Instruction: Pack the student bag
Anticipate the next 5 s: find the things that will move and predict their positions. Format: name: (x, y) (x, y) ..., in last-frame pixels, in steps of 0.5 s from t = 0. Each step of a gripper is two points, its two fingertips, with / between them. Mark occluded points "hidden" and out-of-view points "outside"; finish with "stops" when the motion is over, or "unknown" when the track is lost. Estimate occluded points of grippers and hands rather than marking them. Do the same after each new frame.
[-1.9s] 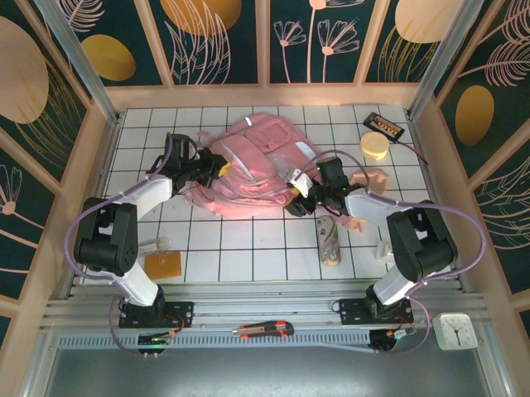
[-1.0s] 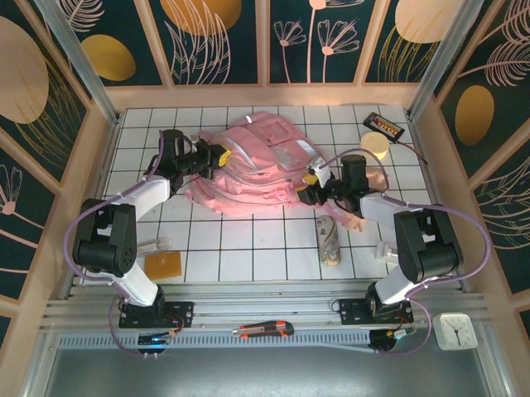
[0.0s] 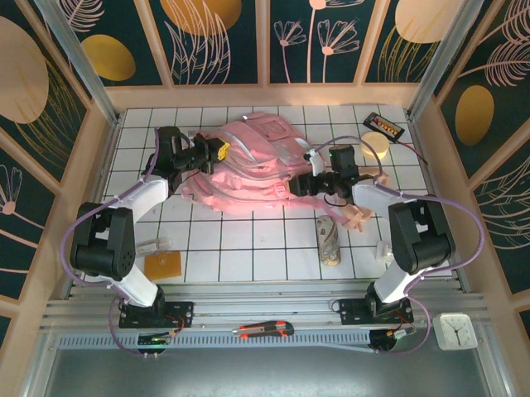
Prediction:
robot's left gripper: (228, 145)/(228, 145) (228, 143)/(228, 143) (227, 143)/(227, 143) (227, 144)/(227, 144) (223, 147)/(223, 147) (222, 151)/(222, 151) (224, 154)/(224, 154) (219, 157)/(219, 157) (218, 171)/(225, 148) (221, 183)/(229, 166) (224, 160)/(230, 143)
robot's right gripper: (287, 185)/(296, 182) (285, 180)/(292, 177) (285, 183)/(285, 182) (288, 184)/(288, 184) (281, 193)/(281, 193) (266, 195)/(266, 195) (232, 199)/(233, 199) (226, 193)/(226, 194) (267, 173)/(267, 174) (274, 177)/(275, 177) (275, 180)/(275, 180)

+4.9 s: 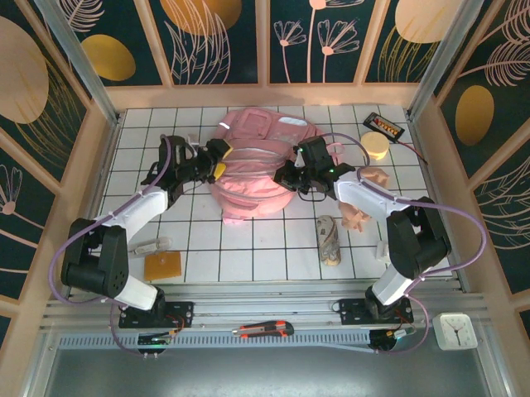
pink backpack: (261, 161) (261, 161) (262, 161) (264, 160) (263, 161) (259, 164) (256, 166) (254, 167) (253, 168) (248, 168) (246, 169)
robot's left gripper: (224, 165)/(231, 148) (227, 164)/(233, 147) (233, 162)/(238, 145) (238, 152)/(238, 151) (228, 150)/(228, 150) (223, 154)/(223, 154) (225, 158)/(225, 158) (225, 160)/(225, 160) (223, 159)/(223, 159) (222, 159)/(222, 159) (210, 158)/(229, 144)
robot's right gripper: (275, 180)/(275, 180) (276, 179)/(277, 179) (277, 180)/(277, 180) (277, 179)/(277, 179) (241, 184)/(241, 185) (217, 181)/(222, 186) (257, 173)/(265, 181) (266, 187)/(275, 198) (261, 179)/(267, 190) (251, 167)/(252, 169) (242, 161)/(242, 162)

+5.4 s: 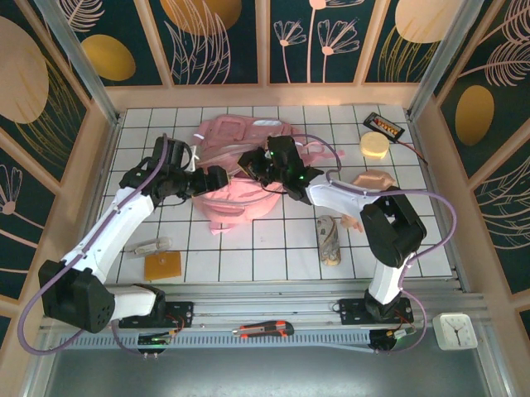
pink backpack: (244, 169) (243, 169) (243, 168) (243, 170) (245, 172) (246, 175) (247, 176) (247, 173) (248, 173) (253, 176) (249, 181)
robot's left gripper: (205, 187)/(225, 180) (212, 187)/(231, 185) (225, 178)/(238, 178) (225, 181)/(235, 181) (231, 182)/(231, 182) (215, 186)/(215, 186) (192, 186)/(192, 186) (192, 168)/(192, 168) (161, 166)/(183, 168) (193, 146)/(223, 162) (214, 149)/(227, 158)
robot's right gripper: (238, 162)/(239, 163) (236, 162)/(237, 163) (236, 162)/(237, 163) (237, 161)/(237, 162) (237, 161)/(238, 162) (243, 162)/(244, 163) (251, 164)/(252, 165) (258, 144)/(259, 146) (263, 137)/(263, 138) (255, 136)/(256, 137) (247, 141)/(247, 143)

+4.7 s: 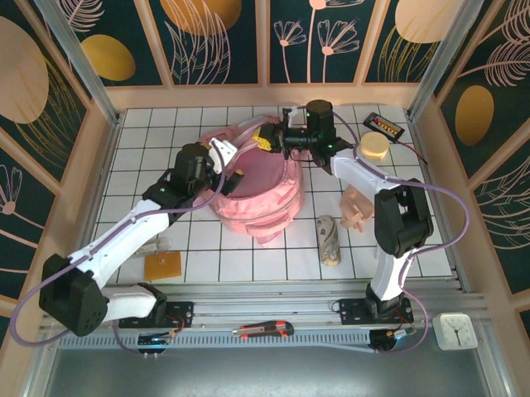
pink backpack: (256, 177) (244, 184) (247, 184) (249, 184) (250, 185) (252, 185) (257, 185) stops
patterned gray pencil case: (329, 241) (329, 241) (329, 241) (329, 241) (320, 213) (305, 187) (268, 173) (247, 175) (241, 175) stops
robot's left gripper: (210, 150)/(236, 170) (221, 154)/(223, 156) (225, 157)/(227, 158) (228, 162)/(230, 163) (229, 164)/(232, 164) (234, 166)/(236, 166) stops
robot's right gripper: (252, 138)/(252, 139) (250, 133)/(255, 147) (310, 180)/(336, 192) (316, 238)/(342, 243) (320, 236)/(336, 238) (297, 170)/(310, 177) (261, 161)/(273, 175) (288, 143)/(301, 160) (378, 194)/(390, 214) (372, 197)/(381, 212) (373, 200)/(374, 200)

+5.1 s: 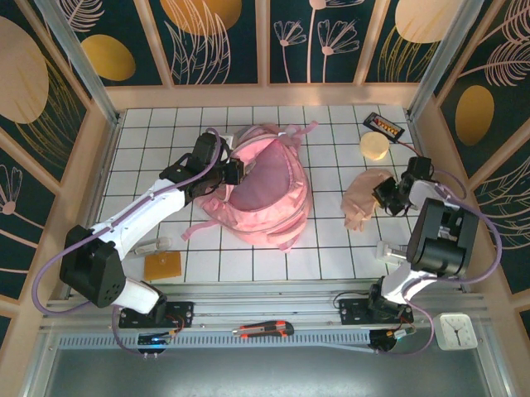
peach cloth: (365, 197) (326, 163) (275, 183) (266, 182) (258, 181) (258, 177) hidden hidden hidden hidden hidden
robot's left gripper: (238, 167)/(240, 167) (239, 166)/(241, 167) (241, 167)/(243, 167) (251, 168)/(253, 168) (251, 167)/(253, 167) (250, 162)/(266, 164) (216, 160)/(243, 157) (216, 195)/(227, 185) (218, 200)/(225, 189) (228, 192)/(230, 190) (228, 181)/(229, 181)
robot's right gripper: (374, 198)/(374, 198) (338, 163)/(338, 163) (286, 181)/(286, 182) (271, 168)/(271, 168) (258, 167)/(267, 180) (307, 160)/(320, 174) (304, 185)/(322, 200) (293, 194)/(312, 207) (296, 188)/(315, 201) (297, 187)/(316, 199) (252, 201)/(274, 205)

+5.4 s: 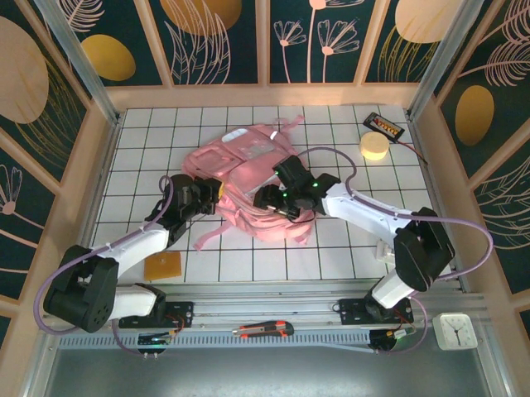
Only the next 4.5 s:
pink backpack: (253, 179) (255, 176) (261, 172) (264, 172) (263, 172) (261, 172) (259, 173) (257, 173) (256, 176) (253, 177)
robot's left gripper: (221, 183)/(221, 183) (223, 183)/(223, 182) (241, 177)/(241, 176) (242, 176)/(242, 176) (243, 175)/(243, 175) (242, 175)/(242, 175) (229, 175)/(229, 174) (227, 168)/(228, 168) (208, 175)/(212, 164) (220, 188)/(222, 179)
robot's right gripper: (258, 205)/(276, 211) (265, 164)/(284, 170) (252, 207)/(272, 208) (260, 205)/(272, 207) (266, 203)/(271, 204) (268, 203)/(269, 203) (286, 205)/(286, 205) (282, 203)/(282, 203) (240, 209)/(240, 209) (234, 209)/(234, 209)

